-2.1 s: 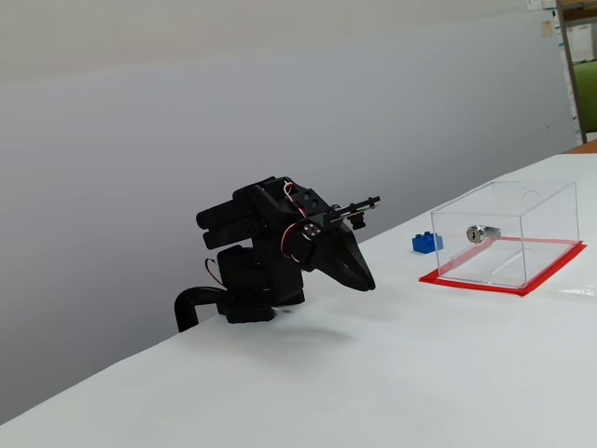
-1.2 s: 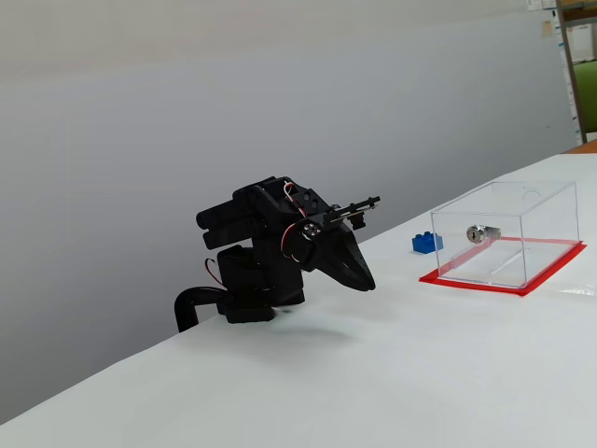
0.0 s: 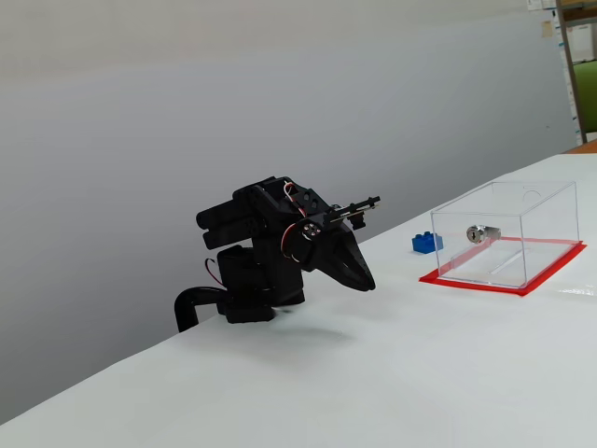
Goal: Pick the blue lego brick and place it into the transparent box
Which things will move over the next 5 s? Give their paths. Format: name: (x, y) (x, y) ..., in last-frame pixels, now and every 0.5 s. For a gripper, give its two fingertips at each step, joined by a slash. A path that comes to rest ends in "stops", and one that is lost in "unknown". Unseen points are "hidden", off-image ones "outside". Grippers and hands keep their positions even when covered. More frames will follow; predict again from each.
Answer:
black robot gripper: (368, 289)/(374, 287) (368, 289)/(374, 287) (368, 289)/(374, 287) (368, 289)/(374, 287) (368, 289)/(374, 287) (368, 280)/(374, 278) (368, 256)/(375, 254) (376, 244)/(380, 243) (384, 233)/(384, 232) (396, 220)/(391, 219) (423, 202)/(406, 200)

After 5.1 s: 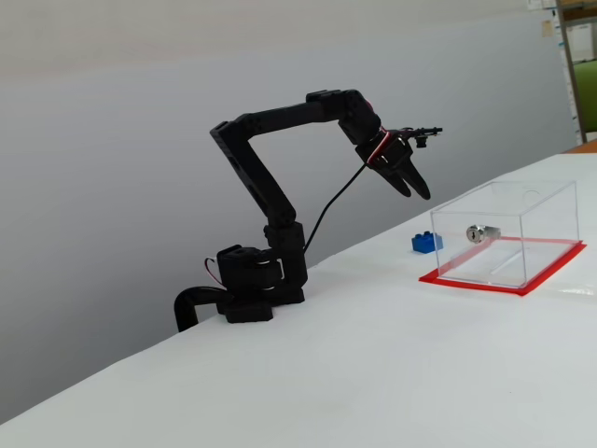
blue lego brick: (427, 243) (427, 243) (427, 243) (427, 243) (427, 243) (427, 243) (428, 243) (431, 228) (434, 202) (438, 177) (445, 137)
black robot gripper: (428, 199)/(409, 196) (437, 204)/(417, 203) (436, 218)/(417, 214) (433, 230)/(414, 224) (432, 240)/(414, 234) (434, 241)/(417, 237) (434, 242)/(419, 239) (437, 227)/(422, 226) (442, 203)/(426, 202) (448, 179)/(431, 178) (455, 140)/(441, 140)

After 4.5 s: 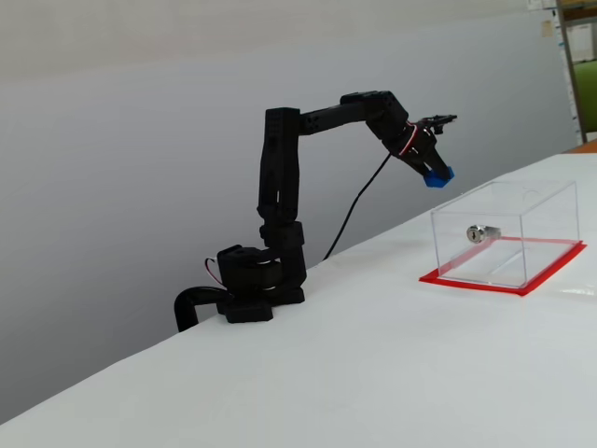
blue lego brick: (438, 177) (445, 137) (454, 114) (472, 115) (486, 124) (494, 154) (500, 207) (506, 250) stops
black robot gripper: (448, 179)/(431, 178) (455, 140)/(441, 140) (465, 117)/(453, 117) (481, 117)/(473, 116) (494, 126)/(488, 125) (497, 134)/(492, 132) (492, 129)/(489, 128) (484, 117)/(481, 115) (449, 88)/(448, 87) (400, 148)/(403, 146) (386, 232)/(391, 230)

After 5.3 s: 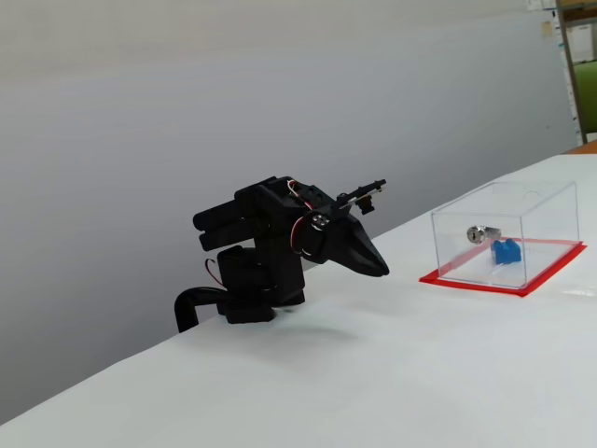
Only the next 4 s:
black robot gripper: (382, 274)/(389, 273) (377, 280)/(384, 278) (372, 286)/(379, 284) stops

